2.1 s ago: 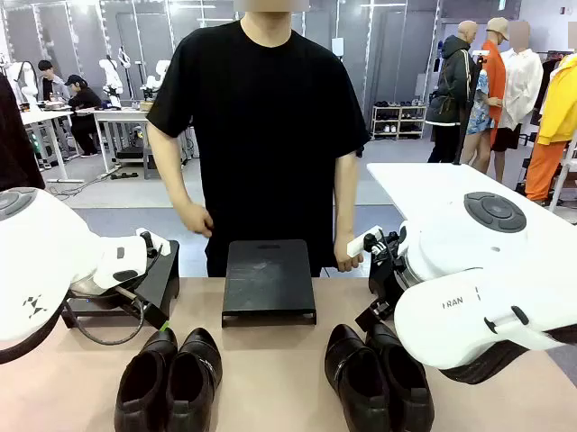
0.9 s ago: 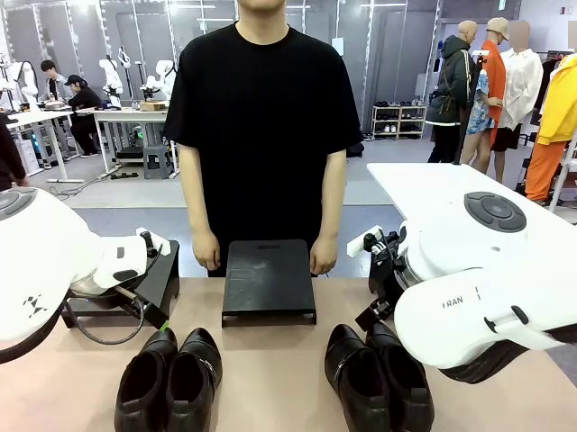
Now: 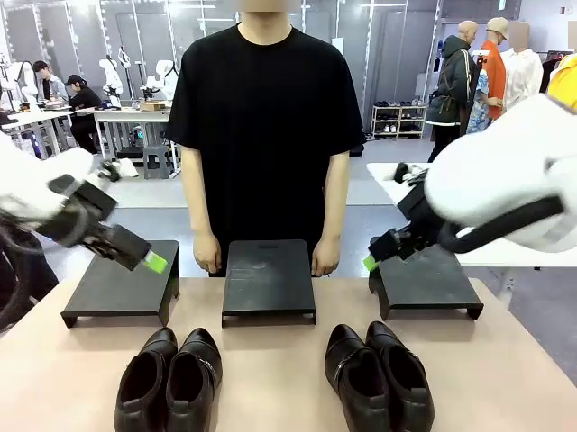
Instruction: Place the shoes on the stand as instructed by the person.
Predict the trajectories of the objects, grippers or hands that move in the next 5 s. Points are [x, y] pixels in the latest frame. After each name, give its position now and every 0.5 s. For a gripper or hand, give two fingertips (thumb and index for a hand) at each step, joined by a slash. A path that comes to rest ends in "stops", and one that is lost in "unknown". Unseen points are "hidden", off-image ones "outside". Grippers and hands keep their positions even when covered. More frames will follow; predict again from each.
hand on the left: [220, 266]/[215, 272] [220, 268]/[215, 274] [220, 268]/[215, 274] [219, 267]/[214, 273] [216, 259]/[211, 264] [211, 209]/[204, 210] [218, 110]/[216, 119] [247, 195]/[248, 221] [249, 214]/[252, 243] [245, 210]/[247, 238] [244, 207]/[245, 235]
hand on the right: [313, 270]/[317, 275] [314, 271]/[318, 276] [313, 271]/[317, 276] [312, 271]/[317, 276] [311, 271]/[316, 276] [314, 272]/[318, 277] [324, 271]/[329, 276] [337, 262]/[340, 267] [337, 239]/[341, 244] [332, 238]/[336, 245] [334, 250]/[337, 256]
robot's left gripper: [157, 265]/[136, 263] [18, 210]/[26, 235] outside outside stops
robot's right gripper: [402, 257]/[371, 263] [498, 246]/[485, 221] outside outside stops

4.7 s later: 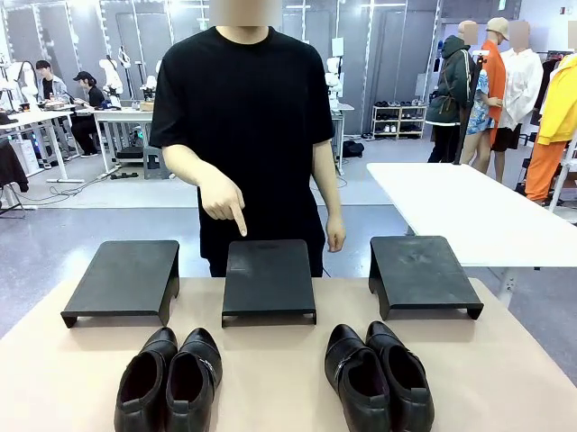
hand on the right: [329, 246]/[332, 252] [338, 253]/[340, 259] [346, 260]/[349, 265] [344, 267]/[348, 274] [340, 268]/[344, 274] [335, 269]/[338, 275] stops
robot's left gripper: outside outside outside outside outside outside [74, 305]/[19, 317] [124, 351]/[66, 354] [131, 354]/[74, 356] [135, 359]/[77, 361] [158, 375]/[101, 379]

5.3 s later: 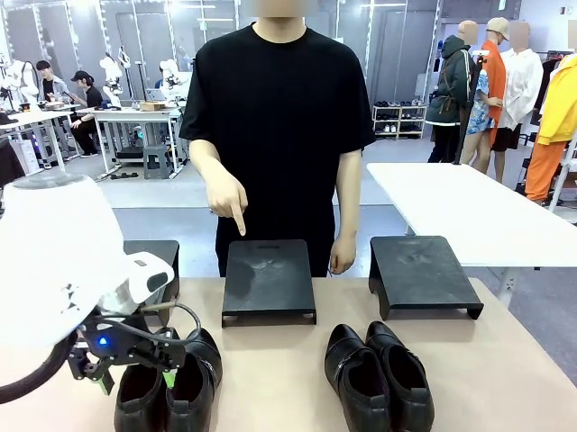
pair of black leather shoes: [169, 382] [169, 382] [169, 382] [169, 382] [169, 382] [169, 382] [169, 382] [173, 376] [187, 338] [210, 283] [233, 263]
robot's left gripper: [170, 382]/[113, 387] [173, 382]/[118, 387] [183, 371]/[130, 375] [189, 377]/[137, 382] [182, 384]/[145, 388] [170, 390]/[160, 391] [167, 390]/[163, 390] [167, 389]/[163, 390] [180, 341]/[176, 341] [204, 282]/[201, 282] [235, 258]/[232, 258]

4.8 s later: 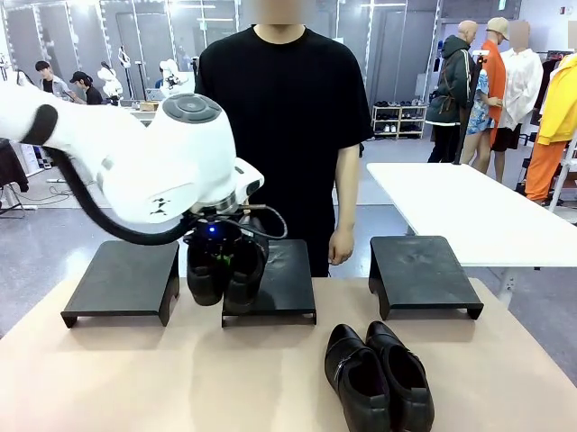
pair of black leather shoes: [228, 263] [240, 262] [253, 262] [263, 263] [263, 268] [264, 273] stops
hand on the left: [243, 209]/[241, 229] [238, 225]/[235, 239] [233, 240]/[230, 250] [229, 253]/[225, 259] [229, 256]/[226, 261] [230, 258]/[226, 263] stops
hand on the right: [330, 258]/[334, 265] [331, 258]/[335, 264] [331, 257]/[336, 263] [332, 257]/[337, 262] [334, 258]/[339, 264] [336, 259]/[340, 265] [337, 260]/[341, 266] [338, 261]/[341, 267] stops
robot's left gripper: [224, 262]/[221, 262] [248, 256]/[245, 256] [260, 257]/[257, 257] [266, 260]/[260, 261] [280, 255]/[249, 256] [282, 250]/[245, 252] [283, 249]/[245, 251] [283, 249]/[245, 251] [283, 249]/[245, 251] [282, 244]/[244, 247] [265, 216]/[221, 222]

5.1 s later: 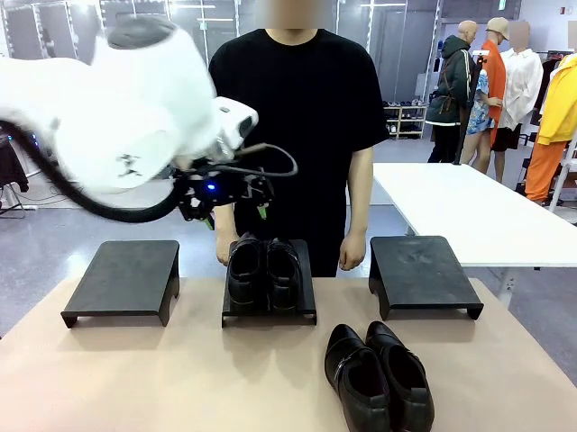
hand on the left: [234, 259]/[229, 266] [241, 257]/[234, 264] [238, 259]/[233, 266] [226, 270]/[221, 275] [221, 272]/[215, 278] [212, 274]/[206, 280] [218, 272]/[212, 278] [222, 270]/[217, 275] [226, 267]/[220, 273] [230, 264]/[223, 271] [232, 261]/[226, 268]
hand on the right: [341, 264]/[344, 270] [347, 266]/[351, 272] [343, 261]/[346, 266] [371, 159]/[382, 166] [361, 169]/[377, 173] [353, 196]/[375, 212] stops
robot's left gripper: [262, 214]/[215, 223] [166, 199]/[126, 235] [54, 160]/[37, 215] outside outside outside stops
robot's right gripper: outside outside outside outside outside outside outside outside outside outside/[562, 201] [520, 256]/[489, 232]

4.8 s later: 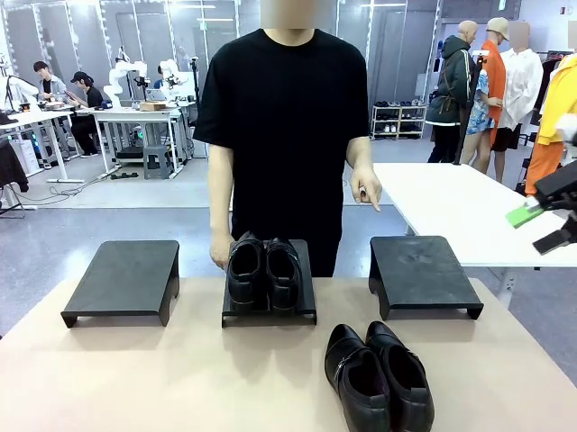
robot's right gripper: [539, 248]/[514, 220] [484, 278]/[447, 257] [442, 340]/[396, 333] [442, 357]/[392, 361] [422, 365]/[372, 371] [415, 372]/[365, 379] [413, 375]/[365, 383] [403, 384]/[368, 390] [393, 389]/[376, 393] [387, 392]/[383, 393] [387, 392]/[384, 393]

